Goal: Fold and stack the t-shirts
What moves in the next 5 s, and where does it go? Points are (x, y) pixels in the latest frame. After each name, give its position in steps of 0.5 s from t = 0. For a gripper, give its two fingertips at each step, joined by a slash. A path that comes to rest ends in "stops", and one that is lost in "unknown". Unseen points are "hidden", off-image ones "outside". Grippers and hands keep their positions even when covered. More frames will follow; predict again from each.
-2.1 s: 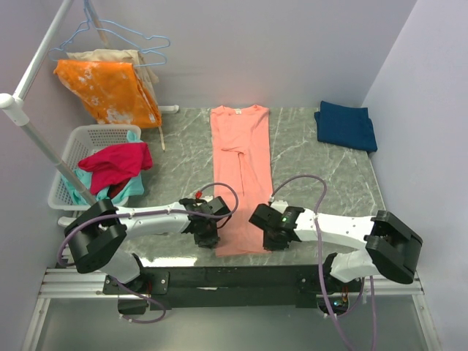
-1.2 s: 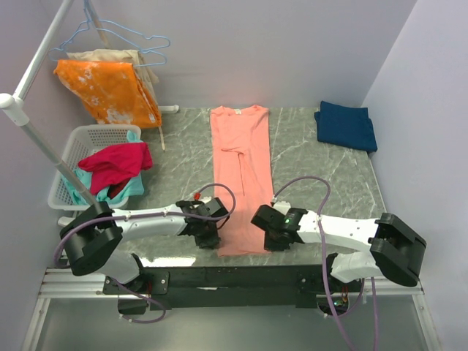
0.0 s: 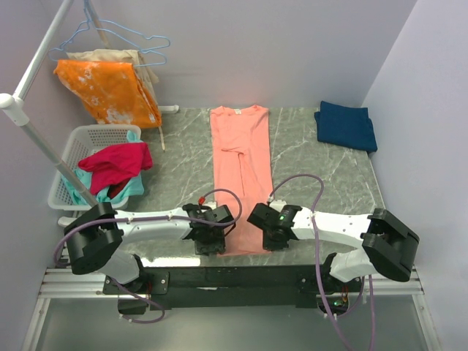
salmon pink t-shirt: (242, 181) (242, 181) (242, 181) (242, 179) (242, 173) (241, 166) (241, 156) (241, 150) stops
robot's left gripper: (208, 254)/(221, 252) (215, 251)/(224, 250) (220, 251)/(220, 251) (216, 246)/(216, 246) (213, 236)/(213, 236) (212, 217)/(212, 217) (218, 176)/(218, 176) (215, 154)/(221, 152) (199, 144)/(212, 138) (205, 170)/(219, 167) (206, 185)/(217, 180)
robot's right gripper: (270, 249)/(270, 249) (270, 249)/(270, 249) (270, 249)/(270, 249) (270, 245)/(270, 245) (268, 234)/(268, 234) (266, 214)/(266, 214) (265, 174)/(265, 174) (260, 152)/(264, 153) (263, 141)/(272, 144) (269, 174)/(277, 177) (266, 185)/(274, 187)

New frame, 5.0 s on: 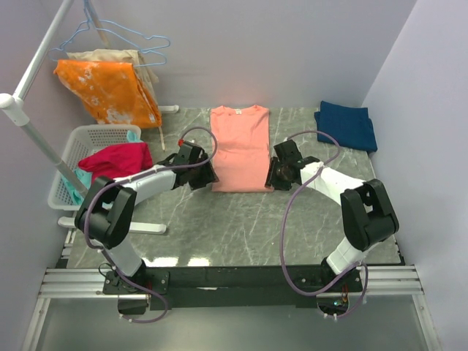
salmon pink t-shirt: (241, 150) (241, 150) (241, 150) (241, 151) (240, 155) (237, 161) (234, 167) (234, 166) (234, 164) (234, 159) (233, 157)
robot's left gripper: (206, 184)/(218, 180) (209, 186)/(219, 181) (215, 185)/(215, 185) (214, 186)/(214, 186) (212, 198)/(212, 198) (208, 212)/(208, 212) (199, 195)/(199, 195) (199, 172)/(199, 172) (199, 148)/(199, 148) (200, 134)/(200, 134) (191, 132)/(202, 127)
robot's right gripper: (266, 185)/(274, 187) (264, 187)/(272, 189) (267, 189)/(269, 190) (269, 189)/(269, 189) (272, 199)/(272, 199) (266, 212)/(266, 212) (268, 196)/(268, 196) (266, 168)/(266, 168) (262, 143)/(262, 143) (255, 126)/(255, 126) (256, 125)/(267, 130)

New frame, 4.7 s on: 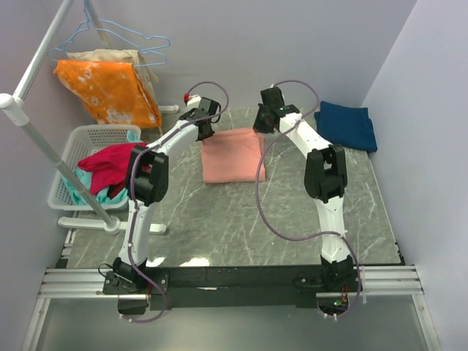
salmon pink t-shirt: (233, 156) (233, 157) (233, 157) (233, 157) (233, 157) (238, 155) (272, 134) (319, 112) (338, 124) (340, 122) (346, 124)
robot's left gripper: (199, 136)/(203, 135) (183, 128)/(196, 122) (174, 156)/(183, 152) (164, 170)/(175, 165) (162, 171)/(173, 166) (162, 171)/(173, 166) (161, 170)/(172, 165) (164, 163)/(175, 159) (168, 159)/(179, 155) stops
robot's right gripper: (255, 130)/(256, 130) (259, 127)/(274, 133) (256, 157)/(272, 164) (251, 154)/(267, 161) (246, 155)/(256, 159) (252, 159)/(252, 159) (277, 125)/(277, 125) (339, 99)/(339, 99) (356, 119)/(356, 119) (358, 111)/(358, 111) (358, 119)/(362, 122)

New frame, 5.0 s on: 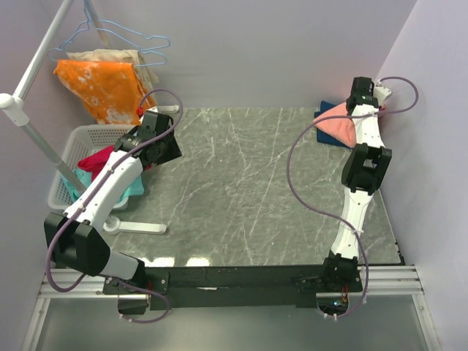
robot's left gripper: (168, 158)/(178, 154) (163, 159)/(174, 155) (166, 159)/(178, 154) (206, 143)/(217, 139) (251, 135)/(260, 131) (240, 145)/(249, 141) (234, 137)/(243, 134) (225, 140)/(235, 137) (222, 137)/(232, 134) (223, 135)/(233, 131) (223, 133)/(233, 130)
robot's right gripper: (357, 121)/(362, 125) (349, 144)/(359, 151) (341, 114)/(354, 123) (334, 122)/(345, 132) (325, 118)/(335, 126) (307, 116)/(320, 118) (306, 114)/(322, 115) (310, 120)/(324, 120) (311, 122)/(326, 122) (317, 119)/(332, 118) (317, 122)/(332, 120)

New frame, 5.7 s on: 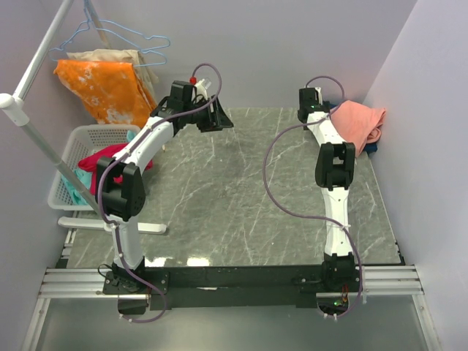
salmon pink t-shirt: (352, 127) (352, 127) (348, 125) (333, 132) (306, 146) (287, 155) stops
robot's left gripper: (223, 129)/(233, 126) (222, 129)/(232, 126) (222, 129)/(232, 126) (221, 131)/(231, 128) (214, 132)/(225, 128) (210, 134)/(221, 128) (210, 137)/(220, 132) stops
robot's right gripper: (316, 128)/(330, 125) (325, 128)/(325, 128) (323, 124)/(323, 124) (313, 108)/(313, 108) (272, 152)/(272, 152) (256, 159)/(271, 154) (275, 138)/(290, 142) (284, 147)/(296, 157) (301, 158)/(310, 171) (310, 158)/(319, 172) (305, 155)/(312, 167)

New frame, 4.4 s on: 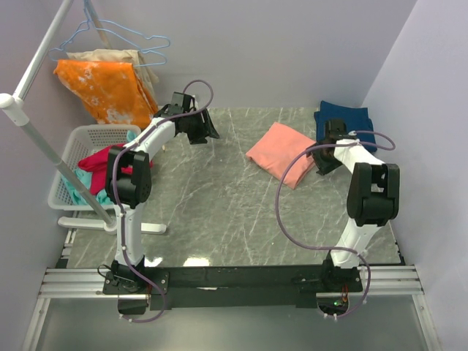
salmon pink t-shirt: (284, 155) (284, 155) (284, 152) (288, 145) (299, 130) (308, 114) (322, 116) (336, 118) (342, 120) stops
robot's right gripper: (309, 157)/(318, 171) (306, 155)/(314, 169) (305, 159)/(305, 159) (312, 138)/(312, 138) (317, 122)/(317, 122) (323, 102)/(323, 102) (342, 107)/(342, 107) (356, 109)/(356, 109) (366, 114)/(366, 114) (359, 105)/(371, 121) (314, 93)/(332, 104)

